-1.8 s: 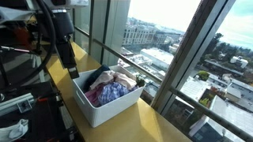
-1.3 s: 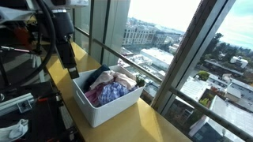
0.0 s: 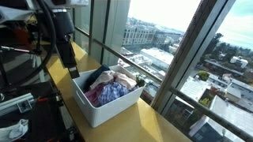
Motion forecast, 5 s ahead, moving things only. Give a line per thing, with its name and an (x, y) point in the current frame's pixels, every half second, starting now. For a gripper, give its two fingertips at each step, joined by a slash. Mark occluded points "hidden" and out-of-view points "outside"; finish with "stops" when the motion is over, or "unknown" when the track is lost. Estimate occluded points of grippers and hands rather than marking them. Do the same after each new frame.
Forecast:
blue checked shirt: (113, 94) (113, 94) (113, 94) (113, 95) (112, 97) (112, 97) (114, 94) (119, 84) (113, 63) (104, 45) (94, 35)
pale peach garment: (113, 80) (113, 80) (113, 80) (113, 81) (113, 84) (113, 84) (114, 81) (116, 69) (106, 39) (92, 14) (78, 4)
off-white garment: hidden hidden hidden hidden hidden hidden hidden (105, 100) (103, 94) (102, 90) (104, 91)
dark navy garment: (96, 78) (96, 78) (96, 78) (96, 79) (95, 82) (95, 83) (96, 83) (97, 83) (98, 78) (99, 74) (100, 73)
bright pink cloth: (96, 94) (96, 94) (96, 94) (96, 94) (96, 94) (96, 94) (96, 95) (96, 94) (97, 89) (99, 86) (101, 85)
brown plush toy: (138, 82) (138, 82) (138, 82) (138, 83) (138, 83) (139, 84) (140, 84) (141, 85) (129, 88) (121, 90) (121, 90)
gripper: (76, 77)/(73, 67) (102, 68)/(94, 60) (117, 63)/(109, 56) (120, 83)/(112, 77) (118, 94)/(110, 88) (116, 94)/(112, 91) (117, 90)/(117, 89) (124, 68)/(124, 68) (117, 34)/(117, 34) outside outside

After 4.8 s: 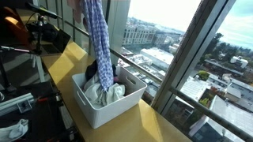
blue checked shirt: (99, 35) (87, 36) (88, 46) (88, 56) (88, 65) (87, 70) stops
pale peach garment: (82, 5) (74, 4) (76, 18) (80, 38) (77, 56) (71, 67) stops
gripper: outside outside (84, 11)/(84, 11) (89, 33)/(89, 33) (84, 54)/(84, 54) (72, 69)/(72, 69) (76, 69)/(73, 67) (94, 55)/(86, 51) (111, 53)/(102, 49) (120, 72)/(111, 68) (116, 89)/(108, 83)

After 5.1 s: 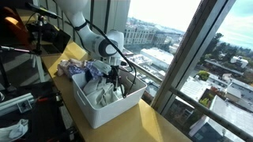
off-white garment: (104, 92) (103, 95) (103, 95) (104, 91) (105, 76) (106, 61) (95, 50) (75, 41) (71, 46) (76, 56) (78, 64)
dark navy garment: (100, 76) (99, 78) (98, 80) (98, 79) (98, 76) (99, 74) (91, 70) (77, 65) (71, 67) (74, 70) (76, 71)
gripper: (115, 90)/(107, 84) (108, 99)/(100, 92) (106, 100)/(101, 96) (107, 95)/(105, 94) (114, 82)/(112, 81) (116, 56)/(114, 56) (99, 25)/(97, 25) (75, 18)/(74, 18) (77, 37)/(76, 37) (87, 48)/(86, 47) (93, 64)/(92, 63)

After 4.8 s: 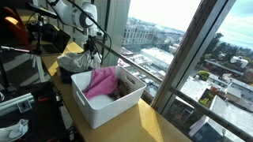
gripper: (92, 59)/(91, 58) (90, 68)/(89, 67) (97, 62)/(91, 59) (114, 56)/(106, 53) (123, 76)/(115, 72) (115, 89)/(107, 84) (109, 88)/(103, 82) (108, 86)/(103, 81) (106, 83)/(105, 82) (111, 75)/(111, 75) (111, 67)/(108, 65)

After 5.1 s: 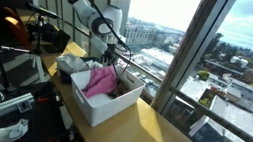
bright pink cloth: (101, 81) (101, 81) (100, 81) (100, 81) (100, 80) (102, 81) (104, 81) (106, 81) (106, 81) (105, 80) (103, 71)
gripper: (109, 66)/(106, 63) (103, 68)/(96, 62) (101, 72)/(94, 66) (99, 72)/(96, 69) (99, 72)/(98, 71) (102, 70)/(101, 69) (104, 68)/(103, 68) (105, 69)/(101, 67) (104, 69)/(102, 68) (103, 68)/(103, 68) (104, 53)/(104, 53)

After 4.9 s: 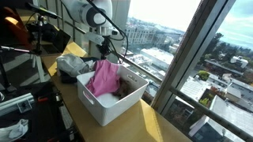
bright pink cloth: (104, 78) (99, 52) (75, 43) (75, 51) (76, 54) stops
gripper: (105, 59)/(105, 59) (99, 28)/(99, 28) (80, 18)/(80, 18) (81, 42)/(81, 42) (92, 56)/(90, 55) (97, 49)/(90, 46) (99, 47)/(89, 43) (99, 46)/(89, 43) (112, 36)/(101, 34) (122, 58)/(112, 56) (130, 73)/(120, 71)

